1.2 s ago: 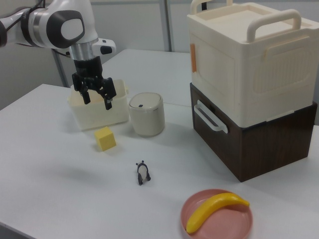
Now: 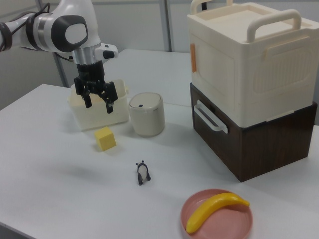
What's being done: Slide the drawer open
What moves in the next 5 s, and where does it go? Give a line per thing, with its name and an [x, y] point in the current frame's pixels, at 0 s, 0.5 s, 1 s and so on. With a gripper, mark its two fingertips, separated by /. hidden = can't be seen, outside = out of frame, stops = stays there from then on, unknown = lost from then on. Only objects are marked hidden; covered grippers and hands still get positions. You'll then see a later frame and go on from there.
dark wooden drawer with white handle: [215, 119] [215, 119] [215, 119] [215, 119] [215, 119] [215, 119] [215, 119] [215, 119] [215, 119] [215, 119] [209, 122]
gripper: [110, 113]/[91, 108] [110, 113]/[91, 108] [110, 113]/[91, 108] [110, 113]/[91, 108] [112, 111]/[93, 107] [151, 112]/[127, 116] [184, 118]/[163, 128] [209, 119]/[191, 129] [216, 116]/[198, 127] [215, 120]/[199, 130] [199, 123]/[187, 130]

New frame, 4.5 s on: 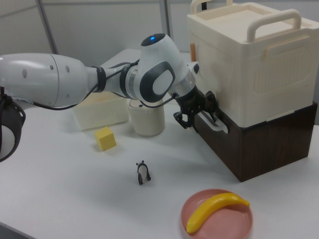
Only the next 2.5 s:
dark wooden drawer with white handle: [215, 119] [209, 123] [206, 124] stops
gripper: [215, 121]/[199, 131] [196, 122]/[185, 129] [164, 117]/[153, 123] [137, 123]/[122, 128] [115, 110]/[92, 109] [108, 107]/[90, 103]

